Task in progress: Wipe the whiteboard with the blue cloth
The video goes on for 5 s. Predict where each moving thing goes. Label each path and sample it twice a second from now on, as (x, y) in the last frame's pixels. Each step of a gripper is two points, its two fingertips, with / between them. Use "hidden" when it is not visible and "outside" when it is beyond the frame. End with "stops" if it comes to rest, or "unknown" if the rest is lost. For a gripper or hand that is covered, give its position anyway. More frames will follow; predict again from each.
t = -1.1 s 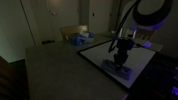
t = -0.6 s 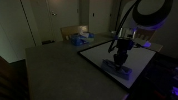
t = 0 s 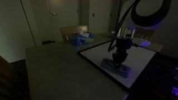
blue cloth: (116, 68) (119, 62) (121, 60) (123, 58) (126, 56) (129, 55) (134, 52) (135, 52) (138, 51) (143, 50) (148, 48)
gripper: (118, 68)/(117, 68) (122, 61)/(121, 62) (123, 61)/(122, 61) (125, 59)/(124, 59) (127, 57)/(126, 58) (130, 55)/(129, 56) (135, 53)/(134, 53) (136, 52)/(135, 53) (140, 51)/(139, 52) (143, 50)/(142, 51) (147, 48)/(146, 49)

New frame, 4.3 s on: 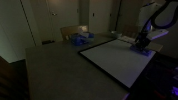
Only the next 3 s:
blue cloth: (141, 51) (146, 49) (151, 47) (153, 44) (144, 48) stops
gripper: (142, 51)/(141, 51) (146, 49)/(145, 49) (153, 46)/(152, 47) (155, 42)/(154, 42) (144, 47)/(144, 48) (144, 48)/(144, 49) (144, 49)/(143, 49)

